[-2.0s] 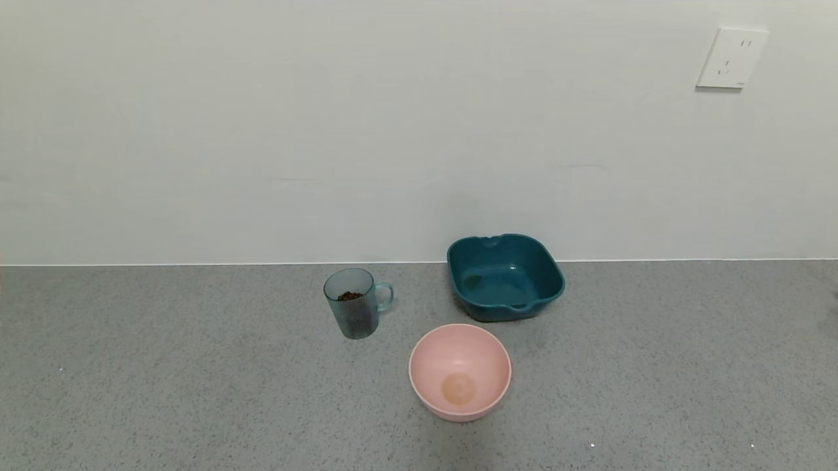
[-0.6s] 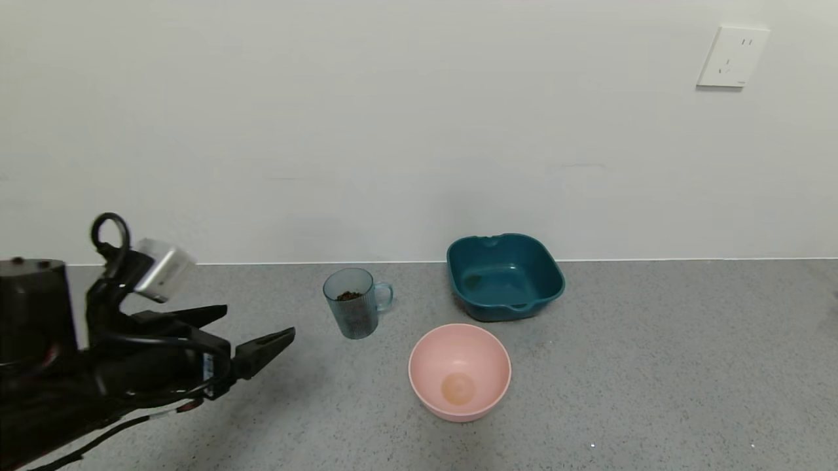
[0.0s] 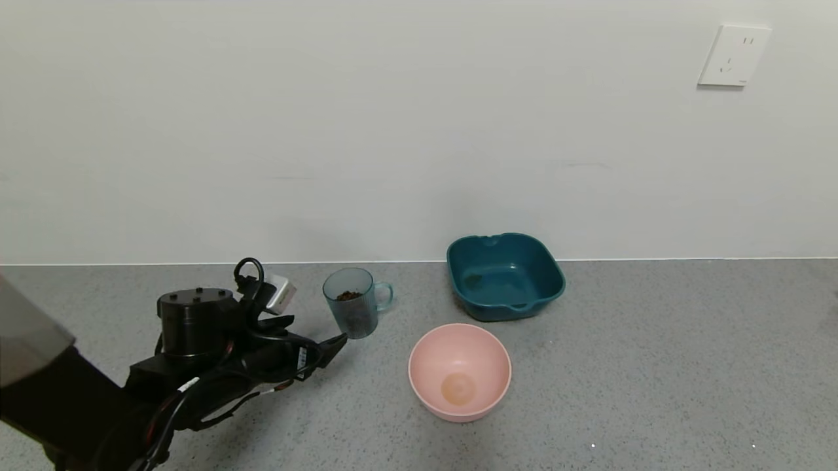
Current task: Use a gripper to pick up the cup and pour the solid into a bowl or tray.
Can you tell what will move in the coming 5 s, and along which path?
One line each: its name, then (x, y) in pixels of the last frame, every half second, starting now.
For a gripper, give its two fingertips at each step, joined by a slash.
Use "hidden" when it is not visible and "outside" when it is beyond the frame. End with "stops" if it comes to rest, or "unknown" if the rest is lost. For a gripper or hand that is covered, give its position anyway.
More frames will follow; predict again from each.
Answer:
translucent blue cup: (355, 302) (355, 302) (355, 302) (355, 302) (353, 301) (352, 300) (352, 295) (360, 283) (371, 275) (376, 278) (378, 288)
brown coffee beans: (355, 313) (355, 313) (355, 313) (355, 313) (353, 312) (352, 311) (352, 305) (354, 296) hidden hidden (373, 290)
robot's left gripper: (289, 320)/(341, 337) (311, 314)/(358, 325) (326, 309)/(371, 318) (330, 304)/(375, 312) (335, 302)/(372, 309) (337, 303)/(370, 309) (331, 300)/(366, 307) (337, 278)/(378, 292) (343, 266)/(384, 286) (343, 276)/(380, 304) (348, 272)/(379, 306)

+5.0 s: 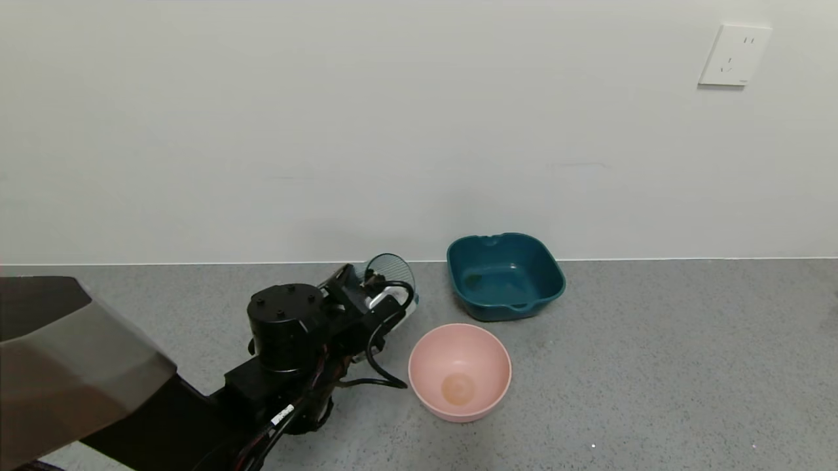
translucent blue cup: (378, 288) (388, 294) (394, 296) (407, 304) (411, 306) (410, 303) (415, 299) (420, 301) (420, 306) stops
brown coffee beans: (373, 290) (384, 299) (394, 302) (410, 312) (416, 318) (417, 318) (428, 323) (443, 352) (448, 365) stops
robot's left gripper: (348, 272)/(379, 306) (362, 277)/(387, 313) (373, 274)/(393, 312) (389, 283)/(404, 322) (394, 284)/(403, 323) (399, 277)/(402, 316) (410, 272)/(408, 311) (415, 276)/(411, 314) (415, 281)/(410, 319) stops

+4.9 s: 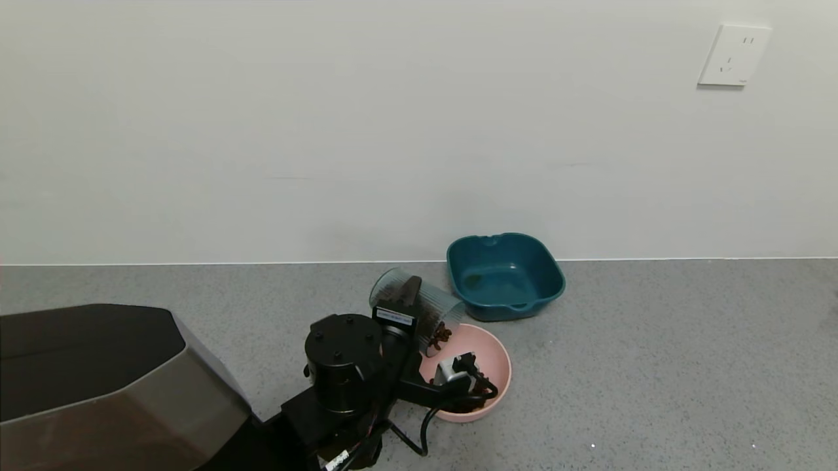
translucent blue cup: (416, 310) (415, 310) (419, 309) (417, 303) (398, 279) (370, 264) (363, 260) (363, 274) (361, 285) (360, 297) (358, 306)
brown coffee beans: (448, 368) (448, 368) (448, 366) (449, 364) (446, 361) (456, 380) (460, 387) stops
robot's left gripper: (412, 283)/(406, 321) (411, 283)/(405, 321) (412, 279)/(410, 319) (399, 275)/(412, 317) (365, 262)/(398, 298) (333, 259)/(375, 283) (337, 263)/(380, 278) (342, 276)/(381, 290) (343, 286)/(380, 297) (339, 300)/(374, 308) (337, 304)/(377, 313)

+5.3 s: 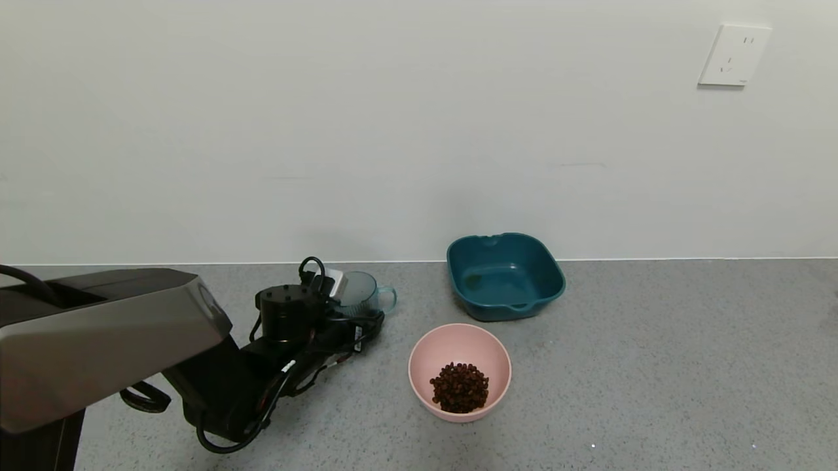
robot's left gripper: (336, 304)/(379, 313) (328, 310)/(375, 320) (296, 307)/(351, 319) (202, 308)/(277, 324) outside/(70, 412) outside outside outside outside outside outside

